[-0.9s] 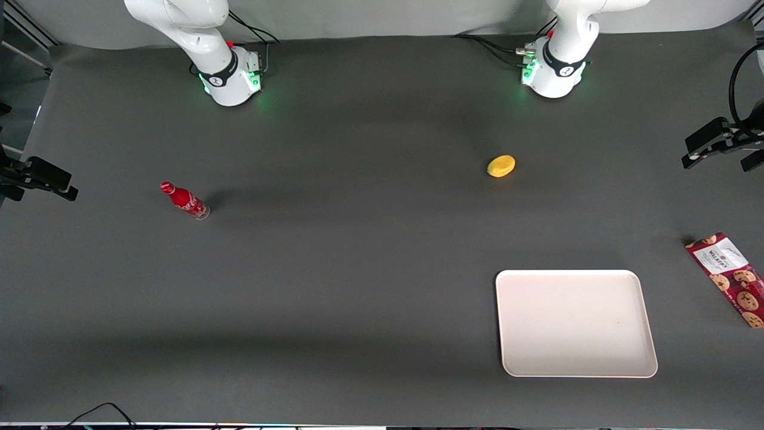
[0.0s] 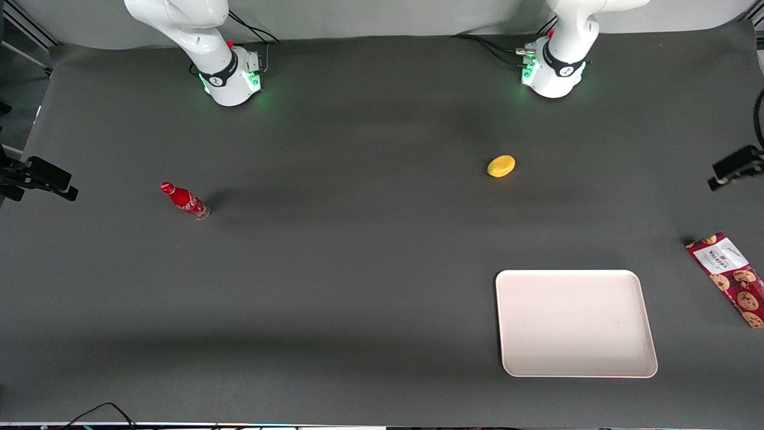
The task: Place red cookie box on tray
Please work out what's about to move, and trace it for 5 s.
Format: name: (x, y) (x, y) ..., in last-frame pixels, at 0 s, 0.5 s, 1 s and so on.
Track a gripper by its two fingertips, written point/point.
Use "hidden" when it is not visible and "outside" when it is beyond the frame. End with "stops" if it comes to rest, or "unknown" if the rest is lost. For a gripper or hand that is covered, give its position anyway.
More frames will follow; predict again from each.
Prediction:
red cookie box: (733, 282) (733, 282) (733, 282) (733, 282) (733, 282) (733, 282) (733, 282) (736, 279) (753, 285) (713, 304) (658, 323)
gripper: (710, 191)/(763, 188) outside outside (762, 299)/outside (744, 294)/outside (739, 292)/(757, 281) (742, 290)/(750, 285) (744, 283)/(746, 283) outside (736, 314)/(738, 315) (656, 331)/(658, 331)

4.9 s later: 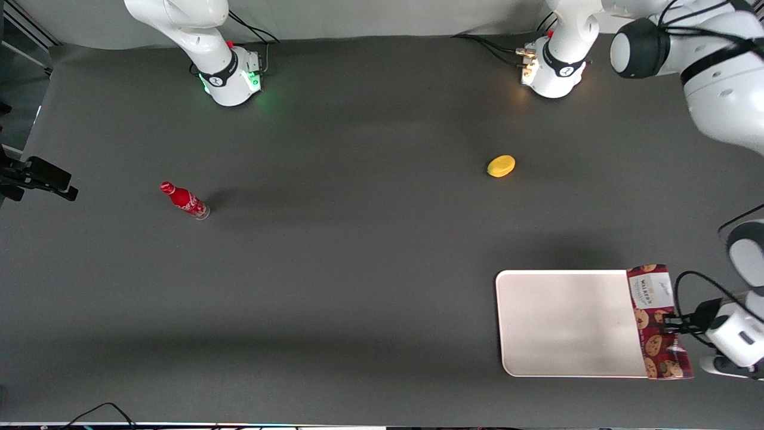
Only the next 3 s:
red cookie box: (659, 322) (651, 325) (644, 328) stops
gripper: (662, 330)/(663, 330) (646, 328)/(648, 328) (648, 334)/(650, 334) (635, 332)/(654, 334) (639, 323)/(677, 327) (691, 255)/(742, 258) (684, 175)/(742, 178)

